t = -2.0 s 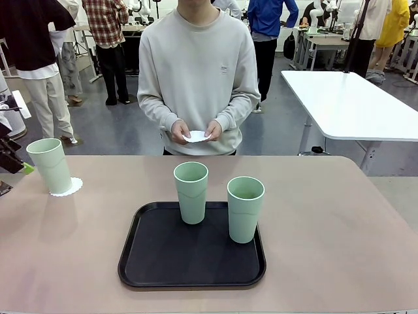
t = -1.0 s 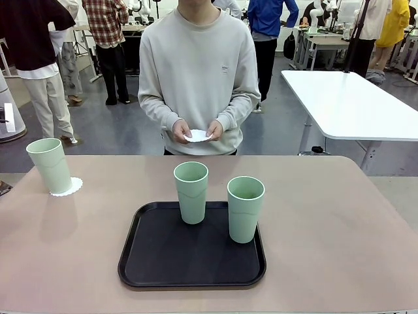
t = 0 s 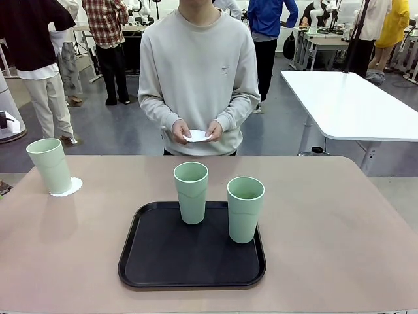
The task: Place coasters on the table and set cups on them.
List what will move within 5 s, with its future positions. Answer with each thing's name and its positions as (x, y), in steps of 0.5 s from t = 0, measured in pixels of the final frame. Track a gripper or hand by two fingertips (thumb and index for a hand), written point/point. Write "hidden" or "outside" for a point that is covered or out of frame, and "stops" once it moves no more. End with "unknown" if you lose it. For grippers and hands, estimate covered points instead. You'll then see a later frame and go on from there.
white scalloped coaster: (197, 135) (198, 135) (197, 135) (198, 135) (199, 135) (200, 136) (205, 136) (275, 162) (313, 180) (319, 185) (319, 186)
hand on the left: (190, 137)/(189, 142) (191, 136)/(189, 141) (191, 136)/(189, 141) (190, 136)/(190, 141) (190, 136)/(190, 142) (191, 136)/(191, 142) (192, 136)/(194, 142) (191, 132)/(194, 138) (192, 130)/(195, 136) (193, 131)/(196, 137) (190, 132)/(193, 137)
hand on the right: (206, 135)/(206, 141) (206, 135)/(206, 140) (206, 135)/(206, 140) (207, 135)/(207, 140) (207, 135)/(207, 141) (209, 135)/(209, 141) (213, 135)/(214, 140) (279, 158)/(284, 160) (315, 176)/(323, 174) (289, 165)/(293, 164) (233, 136)/(233, 143)

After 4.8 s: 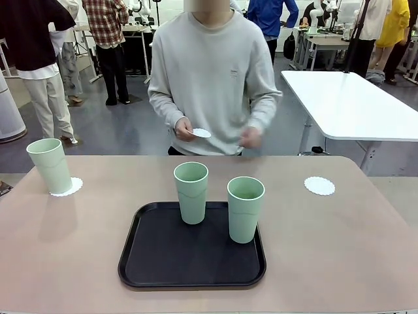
white scalloped coaster: (199, 133) (193, 133) (187, 133) (181, 133) (195, 132) (197, 131) (195, 130) stops
hand on the left: (192, 132)/(195, 137) (186, 132)/(189, 138) (180, 132)/(184, 138) (174, 133)/(178, 138) (189, 131)/(192, 136) (191, 130)/(194, 136) (190, 130)/(193, 136) stops
hand on the right: (240, 137)/(240, 144) (223, 135)/(223, 142) (205, 134)/(206, 140) (187, 133)/(188, 137) (202, 132)/(203, 136) (203, 131)/(204, 135) (202, 130)/(203, 135) (201, 130)/(201, 134) stops
robot's right gripper: outside outside outside outside outside (393, 187)/(394, 195) (364, 196)/(364, 202) (359, 194)/(362, 202) (297, 197)/(308, 214) (296, 181)/(305, 202) (296, 181)/(304, 202)

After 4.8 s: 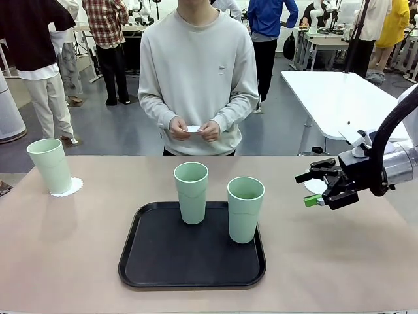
robot's right gripper: (297, 181)/(305, 202) (291, 177)/(296, 198) (274, 191)/(274, 213) (266, 199)/(270, 221) (263, 202)/(268, 223) (253, 208)/(259, 229) (249, 207)/(255, 228) (246, 206)/(252, 226) (241, 204)/(247, 223) (234, 208)/(240, 227) (228, 218)/(230, 221)

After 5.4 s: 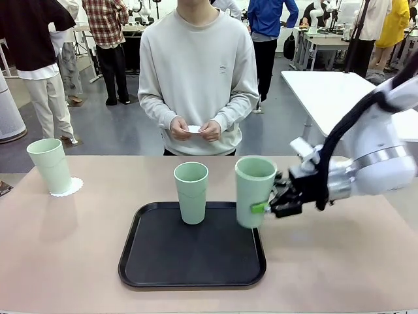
light green cup: (253, 190) (300, 135) (320, 131) (339, 129) (356, 129) (357, 134) (353, 145) (349, 147) (337, 156) (332, 158) (332, 158)
robot's right gripper: (244, 190)/(251, 209) (291, 138)/(294, 151) (297, 138)/(299, 151) (348, 131)/(352, 144) (351, 131)/(353, 142) (347, 134)/(353, 146) (340, 145)/(351, 158) (340, 148)/(346, 158) (330, 157)/(335, 165) (324, 159)/(329, 168) (325, 159)/(330, 168)

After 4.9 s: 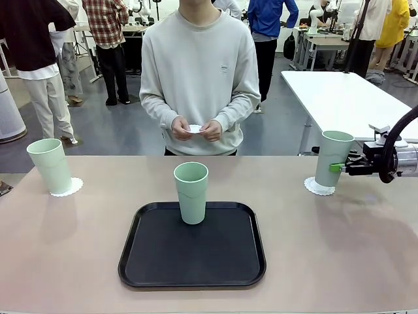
light green cup: (332, 158) (332, 160) (331, 163) (329, 165) stops
robot's right gripper: (325, 159)/(330, 168) (323, 161)/(330, 171) (322, 163)/(329, 174) (320, 166)/(326, 177) (320, 165)/(326, 177) (321, 165)/(327, 178) (321, 165)/(327, 178) (323, 165)/(329, 179) (326, 166)/(333, 179) (331, 165)/(337, 179) (352, 165)/(358, 179)

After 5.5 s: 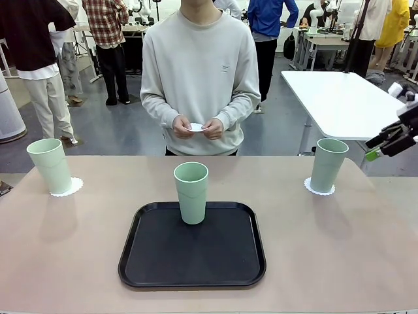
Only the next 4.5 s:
robot's right gripper: (367, 148)/(367, 159) (377, 147)/(370, 162) (386, 150)/(375, 166) (384, 149)/(374, 165) (384, 149)/(374, 165) (404, 167)/(382, 174) (412, 181)/(386, 187) outside outside outside

